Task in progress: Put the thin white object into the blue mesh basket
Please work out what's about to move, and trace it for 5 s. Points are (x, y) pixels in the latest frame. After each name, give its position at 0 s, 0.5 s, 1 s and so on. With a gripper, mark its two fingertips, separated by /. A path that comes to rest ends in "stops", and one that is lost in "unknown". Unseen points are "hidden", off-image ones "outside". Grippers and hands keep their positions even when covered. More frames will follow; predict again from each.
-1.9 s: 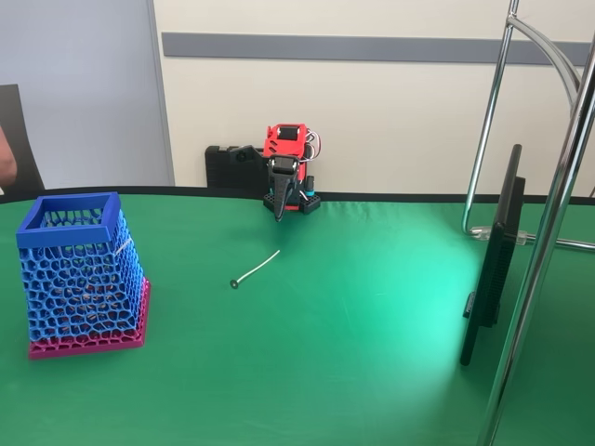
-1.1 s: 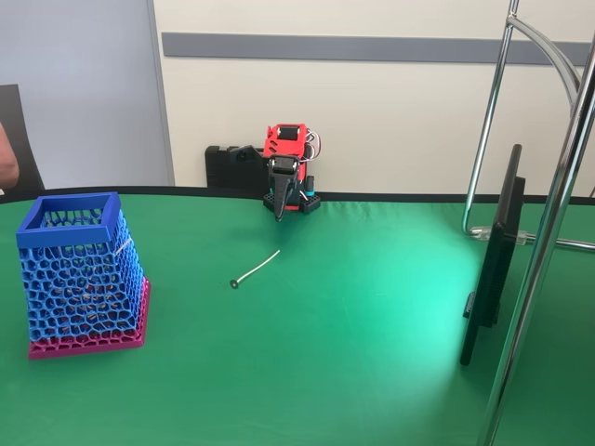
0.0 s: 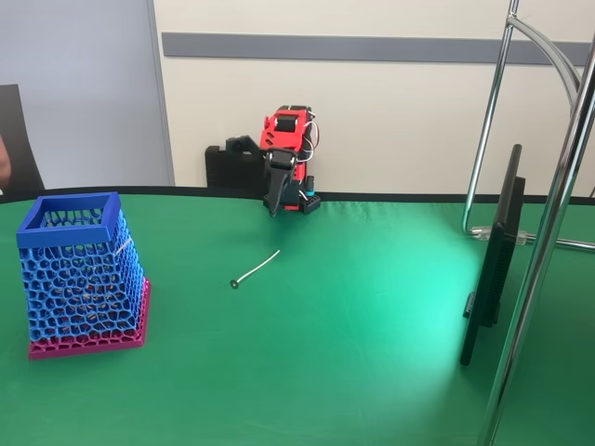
gripper: (272, 217)/(272, 217) (263, 207)/(263, 207) (249, 220)/(250, 220) (237, 231)/(242, 233) (235, 253)/(241, 255) (234, 267)/(240, 269) (235, 272)/(241, 274) (234, 277)/(240, 278) (234, 279)/(241, 280) (234, 282)/(240, 283) (235, 282)/(236, 282)

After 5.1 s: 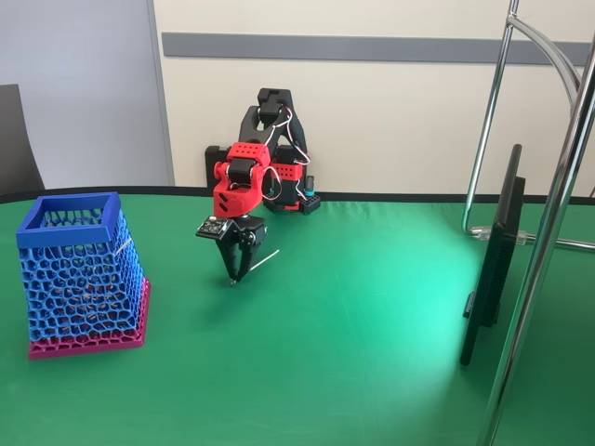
thin white wick with metal tab: (254, 268) (259, 257) (243, 214) (201, 168) (153, 157) (113, 171) (106, 204) hidden hidden hidden hidden
gripper: (237, 282)/(237, 282) (239, 268)/(240, 269) (227, 226)/(228, 225) (156, 145)/(156, 145) (102, 143)/(102, 142) (77, 162)/(75, 156) (60, 180)/(52, 163) (55, 186)/(48, 171) (110, 159)/(105, 149) (214, 166)/(214, 166) (271, 207)/(271, 207)

